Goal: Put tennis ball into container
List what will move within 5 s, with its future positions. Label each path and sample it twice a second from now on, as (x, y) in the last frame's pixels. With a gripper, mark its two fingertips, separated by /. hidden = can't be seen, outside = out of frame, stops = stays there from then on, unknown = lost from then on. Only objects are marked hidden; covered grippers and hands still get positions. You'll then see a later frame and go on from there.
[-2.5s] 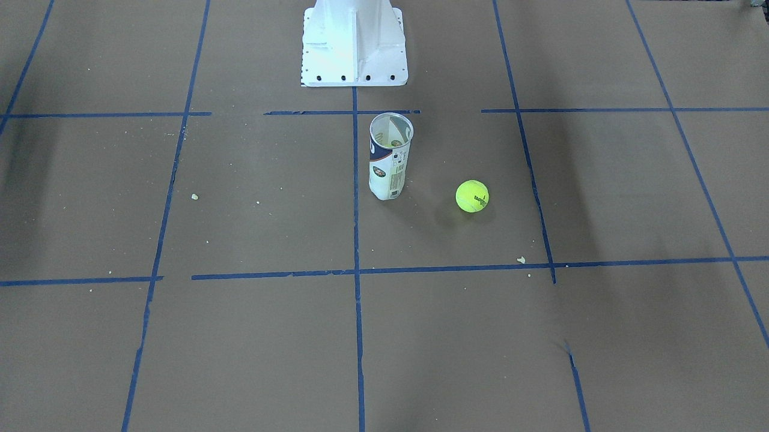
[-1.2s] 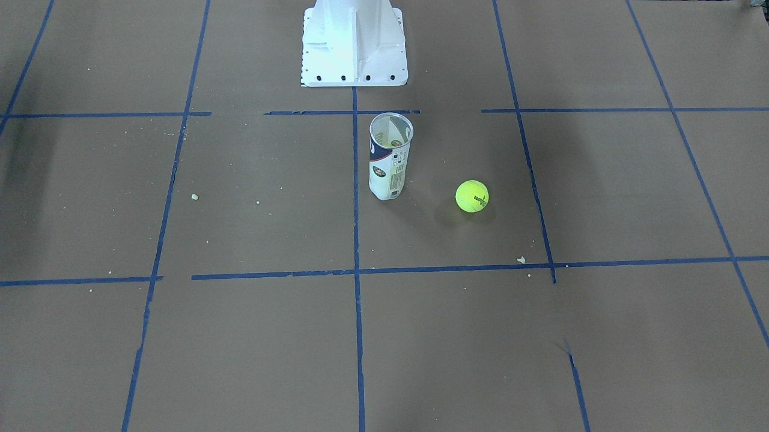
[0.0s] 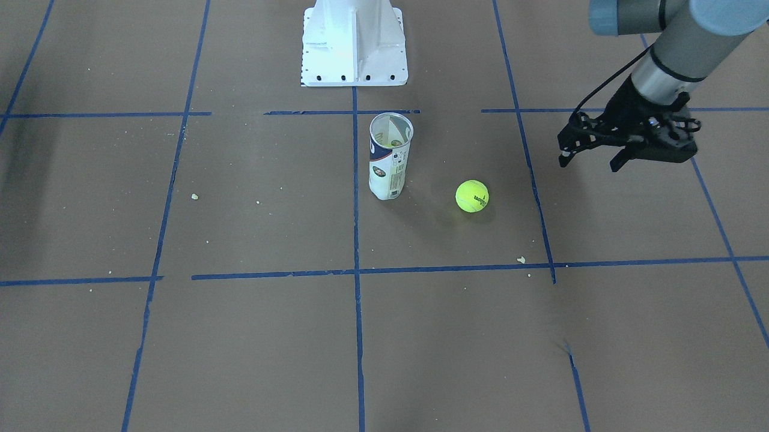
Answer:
yellow tennis ball: (472, 196) (472, 196) (472, 196) (472, 196) (472, 196) (472, 196) (477, 194) (494, 180) (521, 150) (491, 101) (435, 111)
black robot gripper: (564, 164)/(614, 169) (481, 187)/(523, 190) (467, 189)/(506, 192) (461, 192)/(500, 195) (455, 195)/(494, 198) (454, 196)/(490, 199) (460, 194)/(493, 196) (476, 180)/(511, 181) (501, 152)/(542, 151) (468, 104)/(513, 102) (414, 113)/(455, 112)

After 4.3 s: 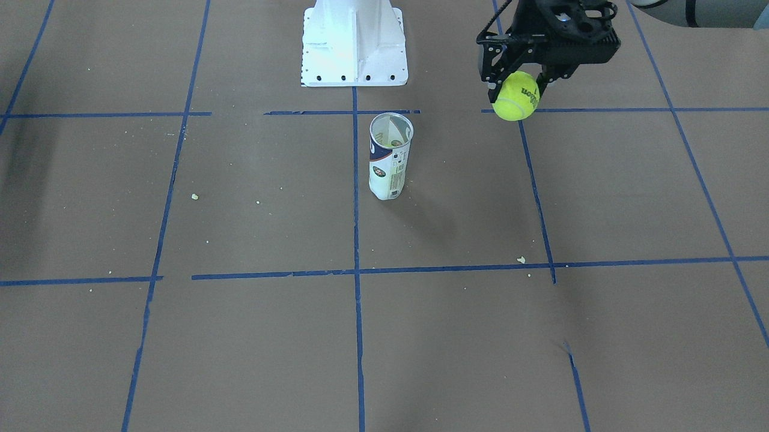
yellow tennis ball: (515, 96) (460, 106) (404, 117) (394, 120) (394, 121) (392, 128) (392, 137) stops
black robot gripper: (493, 100)/(538, 97) (438, 109)/(481, 108) (384, 118)/(424, 118) (374, 121)/(413, 121) (375, 121)/(413, 121) (370, 118)/(413, 117) (366, 117)/(414, 114) (457, 131)/(513, 135) (555, 147)/(619, 157) (609, 156)/(678, 169) outside

